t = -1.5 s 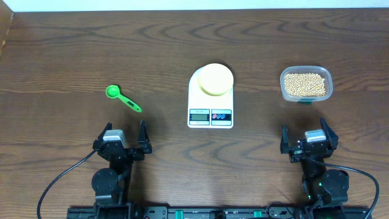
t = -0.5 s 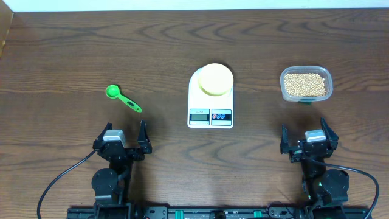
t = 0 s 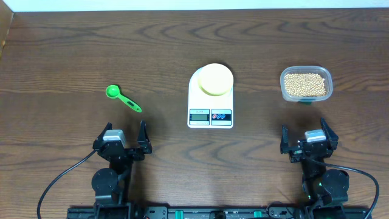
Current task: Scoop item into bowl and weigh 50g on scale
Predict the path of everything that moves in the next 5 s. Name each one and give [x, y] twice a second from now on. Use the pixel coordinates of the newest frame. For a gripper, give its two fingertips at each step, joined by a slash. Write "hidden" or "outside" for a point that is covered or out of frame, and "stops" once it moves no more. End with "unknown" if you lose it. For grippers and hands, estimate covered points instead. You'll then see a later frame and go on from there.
robot's left gripper: [112, 124]/[143, 123] [112, 123]/[143, 122] [114, 123]/[145, 123] [115, 119]/[146, 117] [117, 91]/[148, 89] [140, 94]/[141, 94] [128, 101]/[137, 97] [115, 100]/[140, 88] [110, 99]/[135, 87] [116, 103]/[135, 93] [111, 101]/[127, 90]

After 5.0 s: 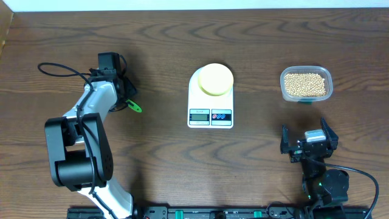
green measuring scoop: [122, 97] [123, 97] [123, 97] [123, 97] [122, 96] [118, 79] [133, 79] [147, 81] [158, 85] [171, 86] [174, 86]
robot's left gripper: [111, 101]/[127, 90] [115, 102]/[126, 93] [116, 98]/[124, 91] [118, 97]/[123, 93] [118, 95]/[122, 92] [111, 71]/[113, 69] [133, 75]/[134, 74] [149, 81]/[150, 80] [157, 83]/[158, 81] [174, 87]/[174, 85] [175, 86]/[175, 84]
robot's right gripper: [285, 125]/[320, 119] [285, 125]/[320, 119] [285, 125]/[320, 119] [285, 125]/[320, 119] [285, 125]/[320, 119] [285, 125]/[320, 119] [287, 123]/[323, 117] [284, 120]/[322, 112] [283, 113]/[321, 98] [260, 85]/[287, 67] [240, 95]/[243, 93]

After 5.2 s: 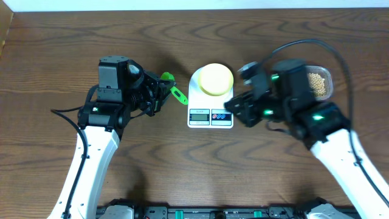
robot's right gripper: [222, 107]/[230, 103] [215, 117]/[244, 112] [219, 121]/[247, 125] [220, 111]/[244, 123] [218, 113]/[241, 127] [215, 118]/[241, 127] stops

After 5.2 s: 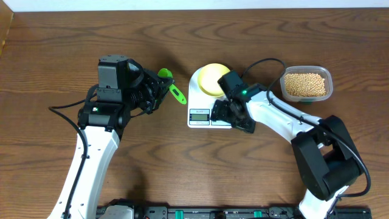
green measuring scoop: [171, 84] [162, 80] [153, 77] [134, 75] [123, 74] [121, 76] [112, 78] [116, 78] [120, 75] [120, 72] [127, 62]
robot's left gripper: [171, 82]/[172, 80] [165, 80]/[165, 78] [153, 76]/[155, 75] [129, 68]/[130, 67] [118, 68]/[120, 66] [117, 71]/[119, 69] [108, 76]/[110, 74] [109, 76]/[110, 74] [120, 71]/[121, 69] [119, 71]/[120, 69] [115, 67]/[117, 66]
robot's right gripper: [215, 119]/[241, 128] [218, 105]/[246, 108] [212, 91]/[240, 90] [212, 76]/[241, 72] [214, 65]/[244, 61] [207, 59]/[236, 53] [197, 68]/[224, 62] [193, 83]/[218, 76] [202, 78]/[228, 72] [211, 59]/[239, 50] [231, 50]/[260, 43]

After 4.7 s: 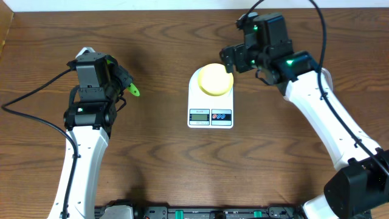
green measuring scoop: [119, 72] [132, 54] [145, 36] [155, 21] [152, 18] [144, 17] [142, 19] [142, 22] [144, 21] [144, 17] [144, 12]
robot's left gripper: [117, 71]/[118, 69] [119, 59]/[120, 58] [142, 31]/[143, 30] [161, 17]/[161, 15] [153, 14]/[153, 12] [142, 14]/[141, 12] [145, 16]/[144, 14] [145, 16]/[145, 15] [150, 17]/[150, 16] [151, 17]/[151, 16] [150, 10]/[150, 9]
robot's right gripper: [223, 54]/[251, 45] [230, 50]/[258, 43] [209, 46]/[223, 42] [181, 49]/[189, 43] [177, 39]/[186, 32] [169, 47]/[177, 38] [148, 47]/[158, 40] [149, 47]/[157, 41] [170, 36]/[185, 31] [178, 31]/[193, 26] [185, 23]/[194, 24]

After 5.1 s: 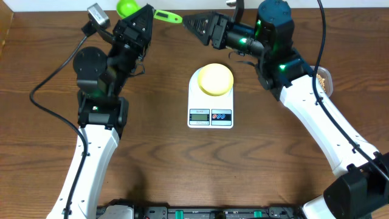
green measuring scoop: [144, 11] [154, 8] [161, 6] [162, 7] [163, 8] [164, 9] [164, 9] [164, 9] [164, 10] [176, 12] [210, 21]
robot's left gripper: [150, 7]/[151, 7] outside [165, 2]/[166, 2] [167, 4]/[167, 4] [167, 4]/[167, 4] [167, 4]/[167, 4] [167, 4]/[167, 4] [167, 4]/[167, 4] [166, 6]/[169, 5] [167, 10]/[176, 10] [159, 18]/[174, 17]
robot's right gripper: [185, 20]/[194, 21] [179, 18]/[184, 18] [173, 19]/[175, 17] [178, 15]/[181, 13] [179, 14]/[179, 14] [179, 17]/[180, 17] [177, 19]/[180, 17] [177, 22]/[178, 21] [177, 21]/[177, 21] [192, 27]/[192, 27] [225, 31]/[225, 31]

